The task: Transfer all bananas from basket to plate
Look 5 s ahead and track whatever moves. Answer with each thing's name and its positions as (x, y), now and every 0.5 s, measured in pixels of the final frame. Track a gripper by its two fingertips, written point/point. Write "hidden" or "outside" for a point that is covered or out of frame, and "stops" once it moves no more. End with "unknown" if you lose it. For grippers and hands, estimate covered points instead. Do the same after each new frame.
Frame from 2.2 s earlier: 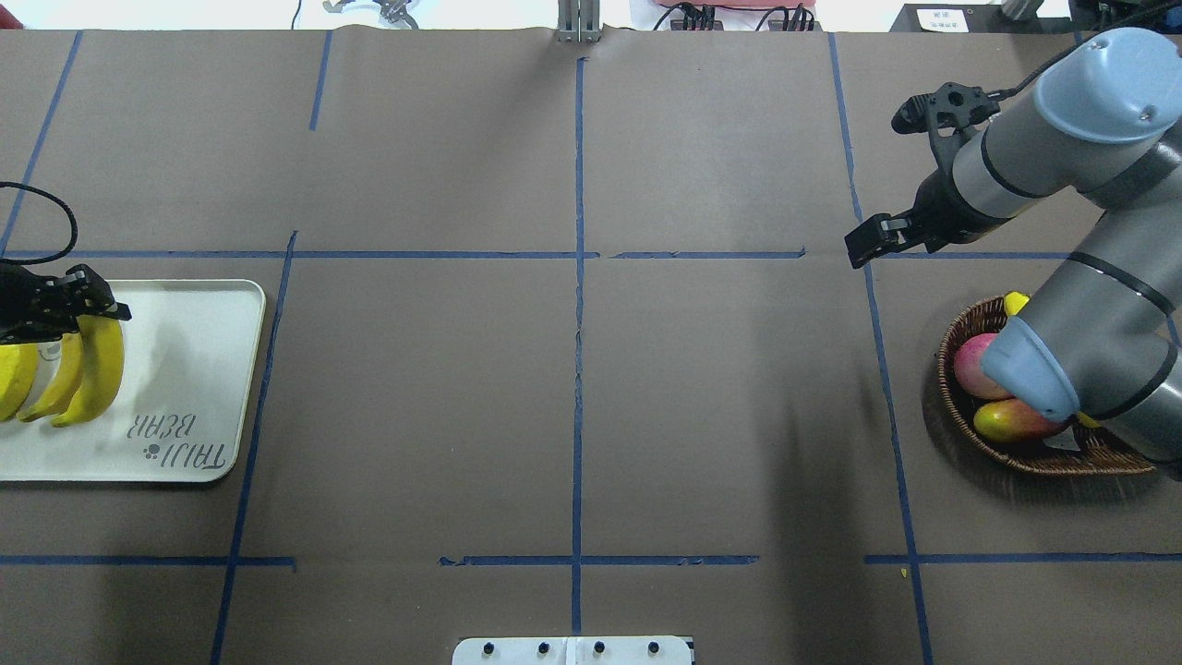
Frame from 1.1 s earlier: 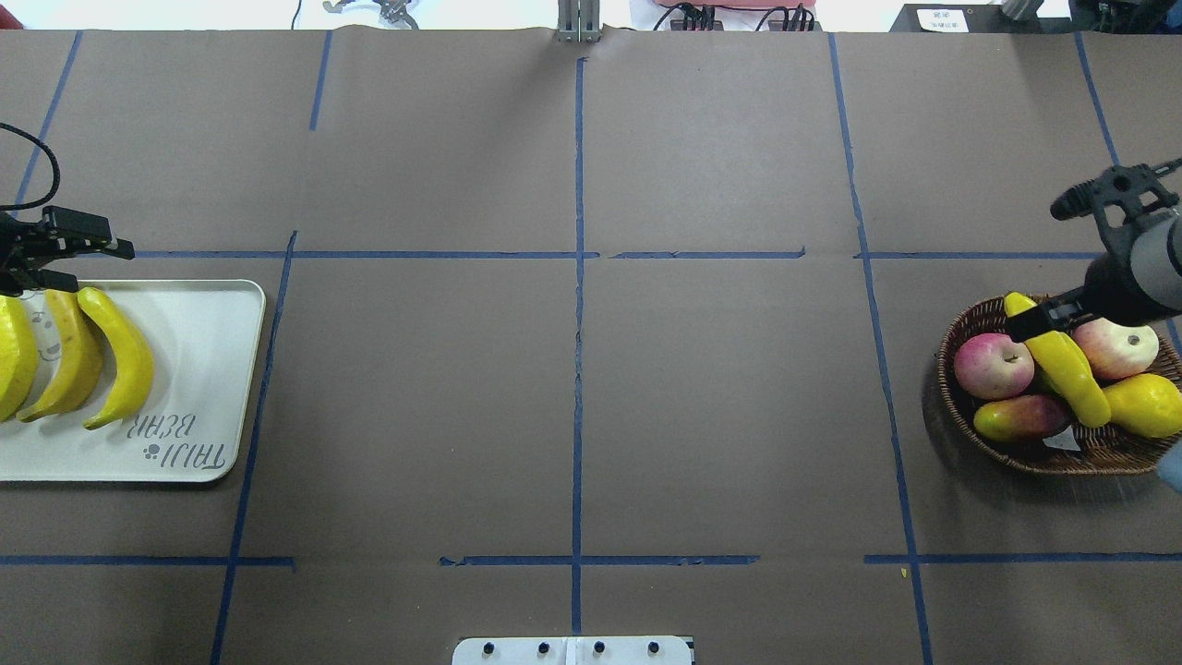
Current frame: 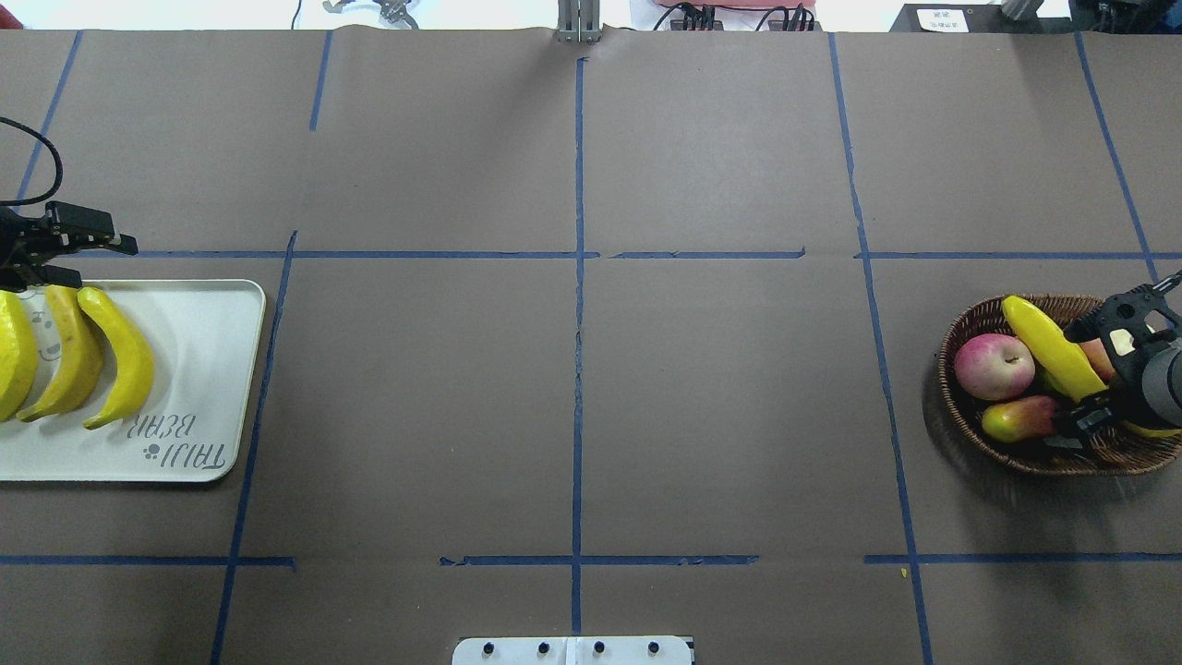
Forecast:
yellow banana: (1056, 353) (1056, 351) (1062, 339) (1053, 313) (976, 266) (866, 212) (751, 211) (644, 226) (596, 236) (561, 244) (556, 244)
robot's left gripper: (81, 279)/(133, 249) (80, 279)/(132, 249) (80, 280)/(133, 250) (85, 278)/(137, 248) (135, 256)/(183, 220) (208, 216)/(251, 176) (340, 200)/(385, 161) (445, 206)/(491, 172) (521, 240)/(572, 210) (549, 234)/(595, 206) (565, 223)/(584, 212)
robot's right gripper: (1059, 418)/(1118, 387) (1071, 413)/(1103, 393) (1082, 399)/(1109, 383) (1076, 378)/(1104, 364) (994, 331)/(1019, 320) (876, 270)/(903, 267) (727, 269)/(752, 270) (608, 283)/(635, 284) (560, 293)/(588, 294) (544, 299)/(573, 300) (543, 300)/(570, 301)

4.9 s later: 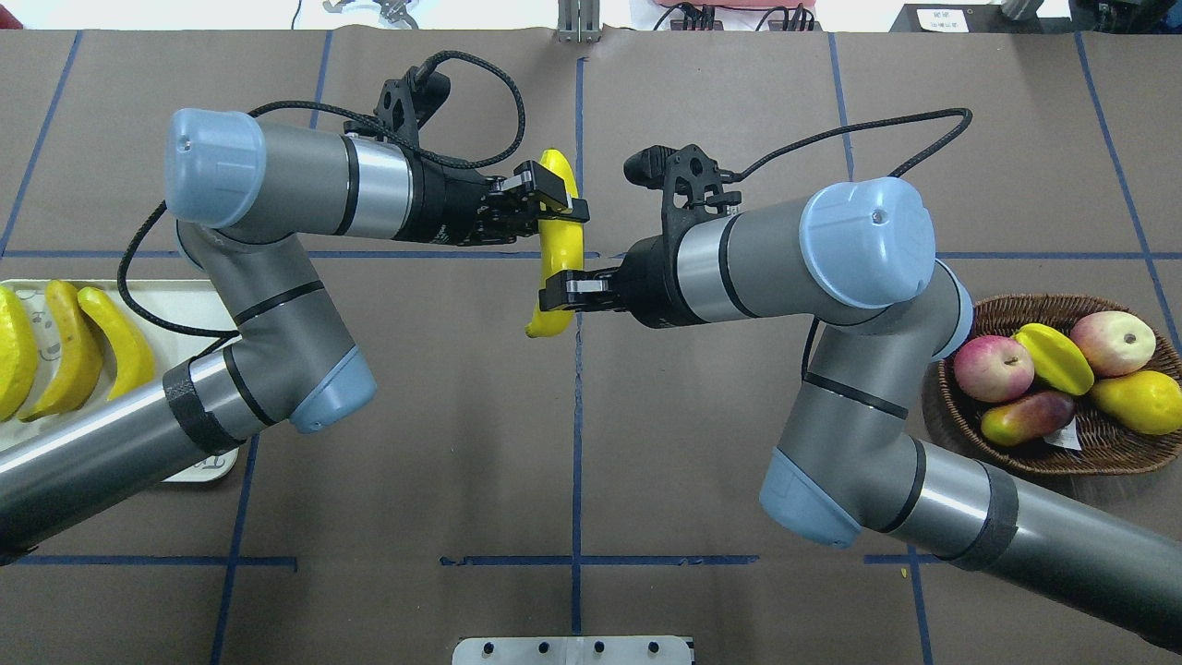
yellow banana: (561, 244) (528, 244) (468, 255) (351, 290) (234, 326) (175, 343) stops
robot's left gripper: (566, 224)/(585, 212) (559, 219)/(578, 207) (482, 234)/(500, 222) (308, 247)/(327, 231) (204, 282)/(228, 266) (143, 316)/(169, 301) (138, 317)/(168, 301) (88, 295)/(162, 267) outside/(49, 228) outside outside
robot's right gripper: (543, 301)/(571, 301) (536, 291)/(585, 293) (584, 251)/(650, 258) (652, 223)/(715, 234) (715, 203)/(779, 216) (748, 196)/(812, 207) (750, 199)/(814, 210) (784, 196)/(851, 200) (906, 194)/(977, 181) (1086, 219)/(1150, 190) outside

